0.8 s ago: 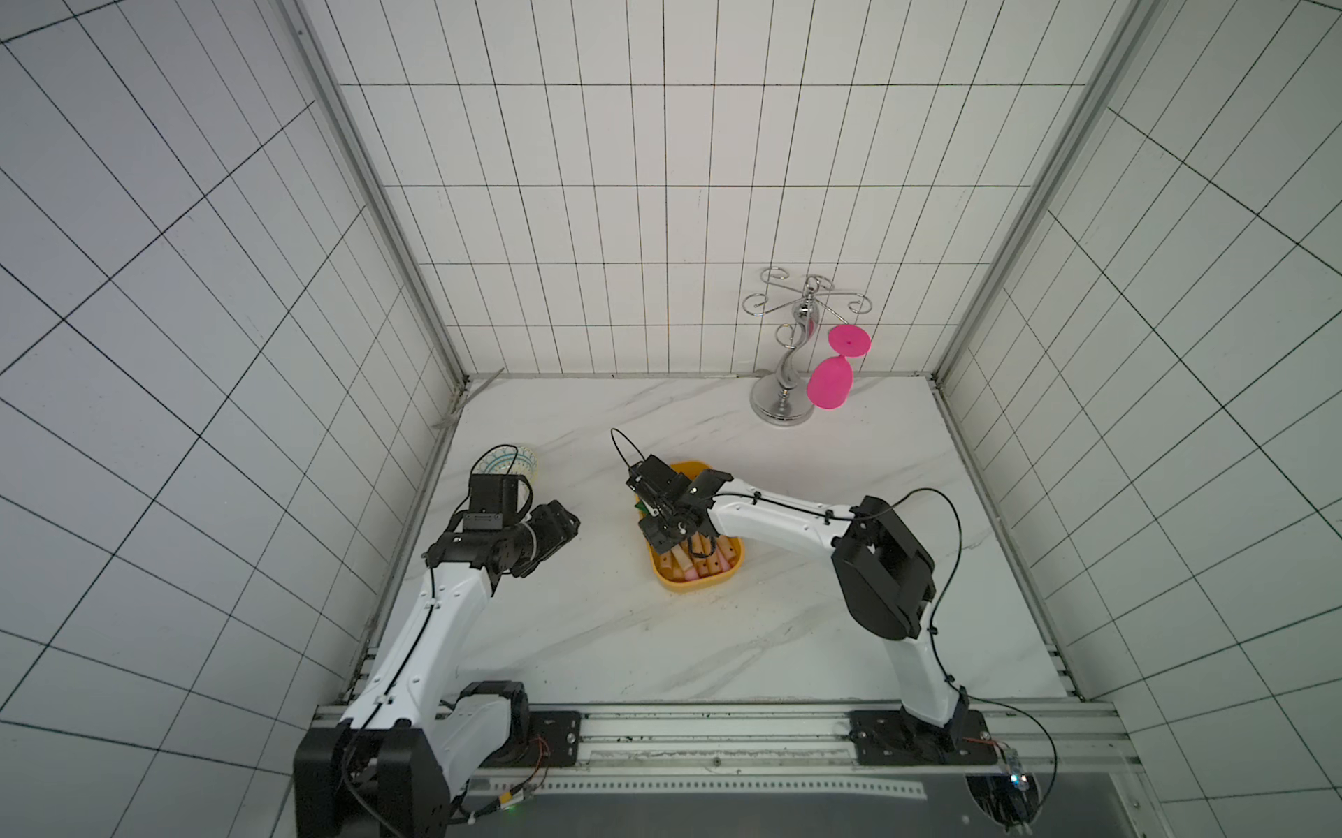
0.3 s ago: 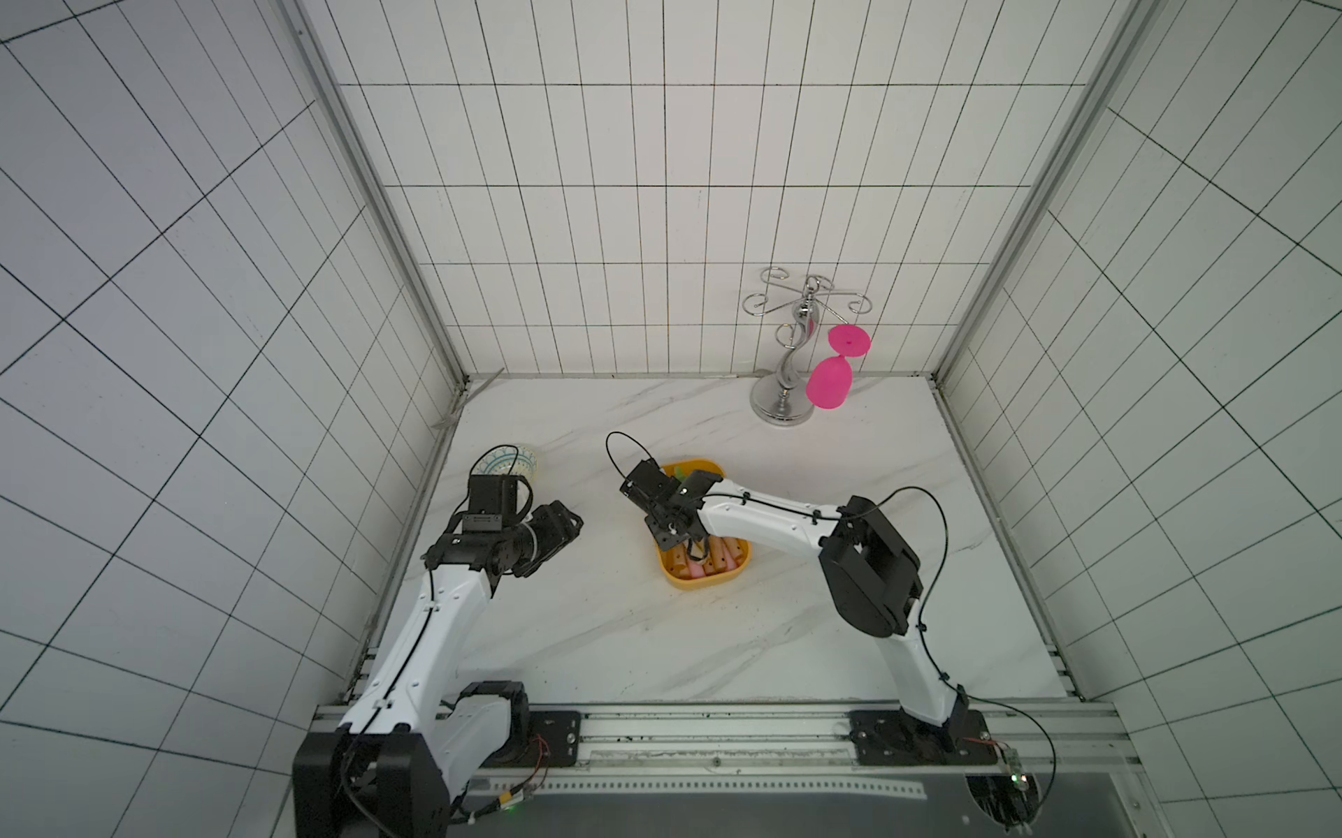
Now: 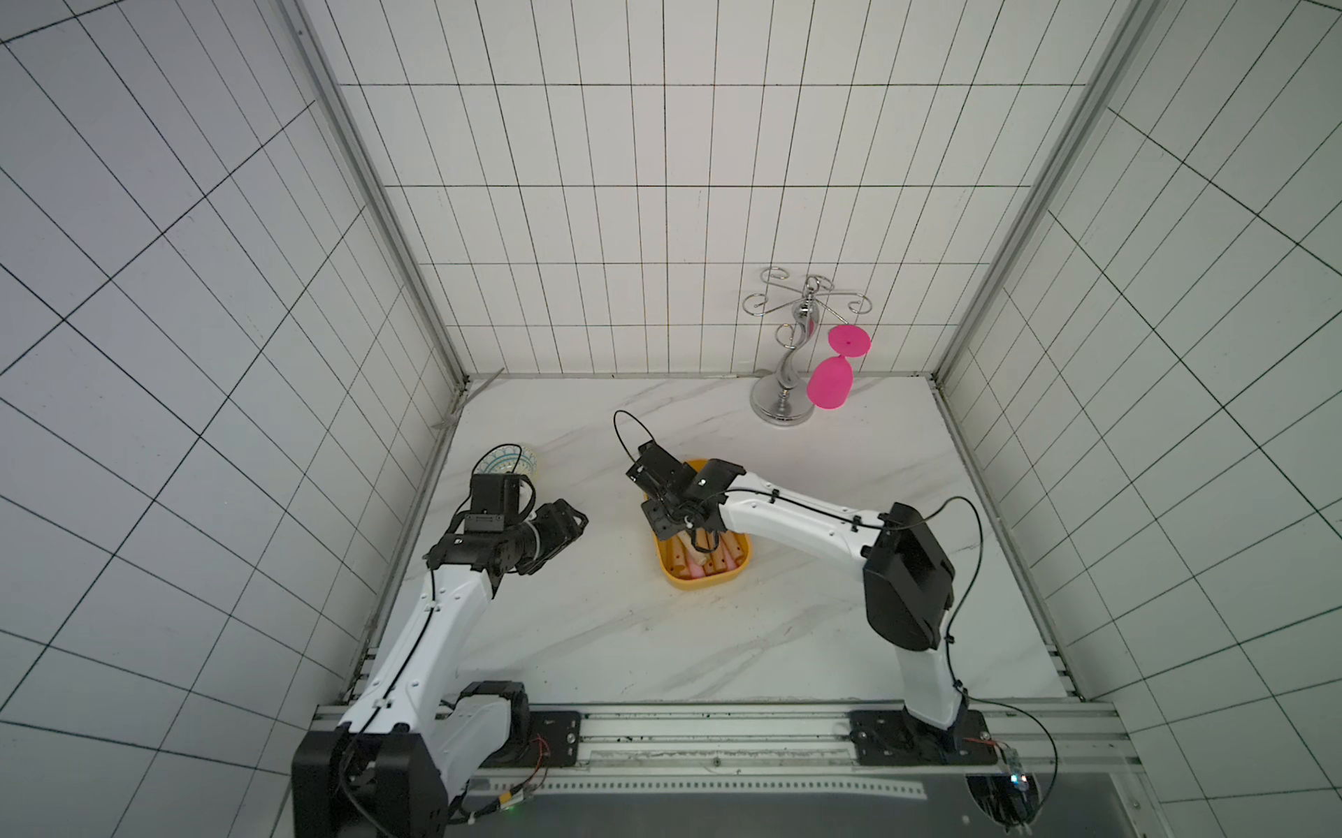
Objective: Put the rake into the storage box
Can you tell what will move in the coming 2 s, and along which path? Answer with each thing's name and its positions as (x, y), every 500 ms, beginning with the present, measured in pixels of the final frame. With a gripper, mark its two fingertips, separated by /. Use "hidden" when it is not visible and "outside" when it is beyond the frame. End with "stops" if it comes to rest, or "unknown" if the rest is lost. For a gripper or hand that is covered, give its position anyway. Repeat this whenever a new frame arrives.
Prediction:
robot's left gripper: (558, 543)/(586, 520) (534, 503)/(580, 484) (491, 497)/(540, 480) (507, 482)/(555, 472) (504, 480)/(552, 469)
robot's right gripper: (656, 516)/(686, 500) (788, 454)/(842, 449) (881, 496)/(933, 507) (877, 474)/(926, 482) (875, 472)/(924, 479)

